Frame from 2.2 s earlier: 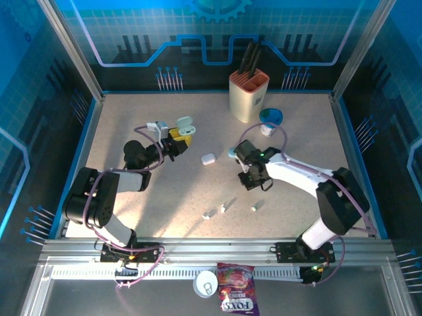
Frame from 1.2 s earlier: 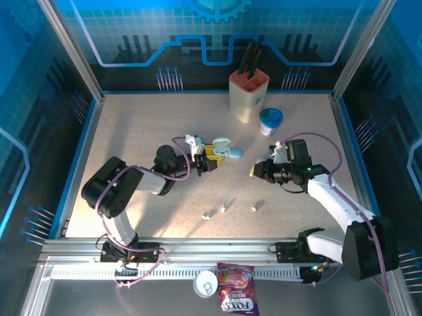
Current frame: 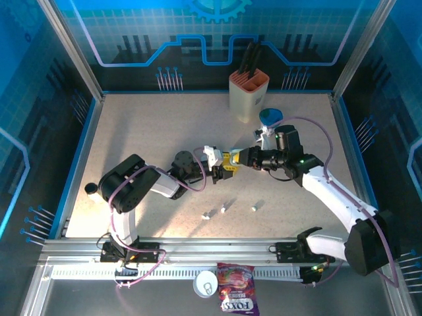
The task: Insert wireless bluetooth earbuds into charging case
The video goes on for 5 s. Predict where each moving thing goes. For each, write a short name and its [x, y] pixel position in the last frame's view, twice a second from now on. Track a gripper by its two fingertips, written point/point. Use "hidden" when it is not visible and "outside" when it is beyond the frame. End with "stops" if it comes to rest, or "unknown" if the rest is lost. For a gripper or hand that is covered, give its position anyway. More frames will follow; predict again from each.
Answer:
mint green charging case: [237, 158] [237, 157] [233, 153] [226, 147] [221, 142] [219, 142] [218, 143] [216, 143] [215, 141] stops
mint green earbud: [233, 161] [233, 160] [229, 156] [223, 151] [218, 147] [217, 147] [215, 147] [214, 147] [212, 146] stops
mint green earbud: [254, 209] [254, 209] hidden hidden hidden hidden hidden hidden [237, 190] stops
robot's left gripper: [238, 159]/[240, 166] [238, 159]/[240, 166] [237, 157]/[240, 164] [224, 146]/[228, 152] [221, 144]/[224, 151] [220, 145]/[223, 151] [217, 146]/[221, 152] [216, 145]/[220, 151] [214, 143]/[217, 149] stops
robot's right gripper: [236, 156]/[238, 157] [234, 156]/[238, 158] [238, 154]/[246, 156] [252, 183]/[262, 185] [253, 207]/[263, 207] [254, 203]/[260, 203] [241, 187]/[248, 186] [232, 190]/[243, 188] [226, 188]/[237, 186] [228, 183]/[236, 183] [231, 185]/[237, 184]

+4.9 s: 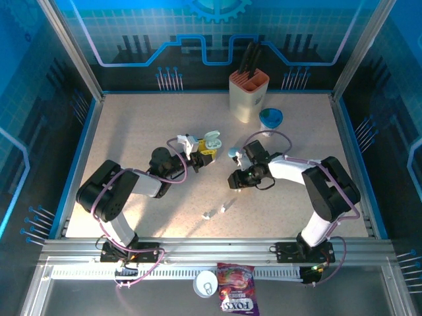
mint green charging case: [213, 140] [213, 140] [213, 140] [215, 145] [217, 150] stops
mint green earbud: [210, 145] [210, 145] [210, 145] [212, 149] [214, 154] [214, 156] [214, 155] [214, 155] [214, 155] [213, 155] hidden
mint green earbud: [237, 190] hidden [237, 194] hidden hidden [222, 156] [220, 156] [221, 155] [221, 155] [220, 155] hidden
robot's left gripper: [213, 143]/[216, 149] [213, 143]/[216, 149] [213, 143]/[216, 149] [214, 146]/[218, 152] [218, 154]/[220, 160] [219, 157]/[220, 163] [218, 156]/[220, 162] [218, 155]/[219, 161] [218, 155]/[219, 161] [217, 156]/[218, 162] [216, 152]/[218, 158]
robot's right gripper: [230, 185]/[237, 184] [232, 190]/[239, 189] [234, 190]/[238, 190] [239, 175]/[242, 175] [235, 153]/[238, 151] [222, 149]/[225, 147] [221, 151]/[224, 149] [219, 152]/[227, 146] [220, 137]/[227, 134] [217, 142]/[223, 139] [225, 141]/[236, 142]

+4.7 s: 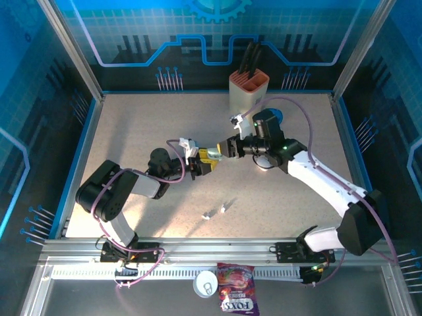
mint green charging case: [215, 153] [216, 150] [215, 148] [222, 151] [237, 159] [238, 173] stops
robot's left gripper: [216, 154]/[218, 160] [217, 150]/[219, 156] [217, 149]/[219, 155] [215, 147]/[217, 156] [211, 147]/[218, 168] [214, 159]/[220, 180] [214, 159]/[221, 180] [205, 149]/[217, 166] [207, 136]/[220, 152] [210, 145]/[218, 160] [208, 150]/[214, 162]
robot's right gripper: [218, 143]/[225, 141] [225, 144]/[234, 149] [215, 146]/[219, 151] [216, 146]/[218, 148] [240, 158]/[243, 160] [240, 170]/[244, 173] [244, 163]/[255, 167] [249, 159]/[264, 161] stops

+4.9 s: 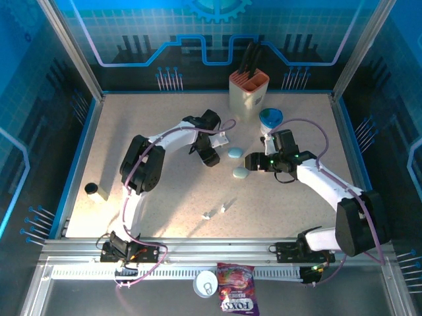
white charging case: hidden hidden [206, 159] [202, 159] [200, 157] [202, 153] [210, 153] [217, 153] [221, 159] [218, 167] [216, 167]
robot's left gripper: [208, 150]/[214, 162] [210, 152]/[214, 160] [208, 153]/[213, 160] [202, 148]/[210, 152] [194, 150]/[202, 147] [197, 149]/[201, 143] [197, 149]/[202, 142] [193, 138]/[206, 140] [212, 158]/[213, 172] [218, 168]/[216, 179] [218, 172]/[217, 175]
robot's right gripper: [248, 161]/[263, 162] [250, 162]/[265, 163] [250, 162]/[265, 164] [249, 160]/[263, 162] [225, 162]/[238, 156] [201, 156]/[212, 149] [202, 153]/[204, 152] [216, 151]/[217, 149] [224, 162]/[225, 160] [220, 171]/[221, 168] [221, 172]/[224, 163]

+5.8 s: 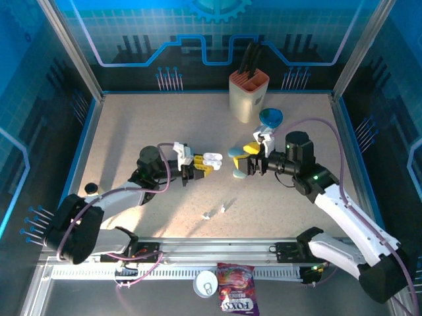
white charging case: [212, 161] [195, 142] [190, 137] stops
robot's left gripper: [212, 163]/[212, 167] [195, 144]/[197, 146] [191, 140]/[193, 143] stops
robot's right gripper: [235, 155]/[245, 146] [223, 194]/[233, 191] [220, 205]/[227, 204] [224, 202]/[226, 202] [225, 197]/[236, 198] [219, 195]/[230, 193] [221, 204]/[232, 201] [218, 199]/[228, 194] [221, 208]/[229, 203] [223, 208]/[232, 203] [224, 208]/[229, 205]

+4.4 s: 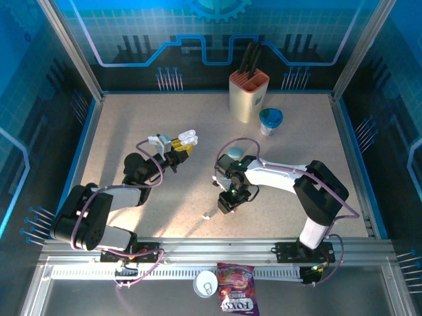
white charging case: [188, 138] [188, 138] [188, 138] [188, 138] [193, 142] [202, 151] [207, 155] [208, 155] [208, 153] [208, 151] [204, 149]
white earbud: [231, 210] [230, 211] [231, 212] [232, 212] hidden [201, 157] hidden hidden hidden [203, 154] [200, 152]
robot's left gripper: [189, 141]/[191, 144] [189, 141]/[191, 144] [189, 141]/[191, 143] [189, 141]/[191, 144] [192, 144]/[194, 147] [204, 155]/[205, 158] [209, 160]/[210, 164] [210, 158]/[210, 161] [209, 156]/[209, 159] stops
robot's right gripper: [224, 210]/[233, 205] [224, 208]/[230, 205] [226, 209]/[232, 205] [228, 210]/[232, 208] [223, 184]/[226, 183] [211, 151]/[213, 149] [204, 151]/[206, 149] [202, 152]/[204, 150] [205, 151]/[213, 141] [205, 150]/[215, 139] [209, 148]/[221, 138]

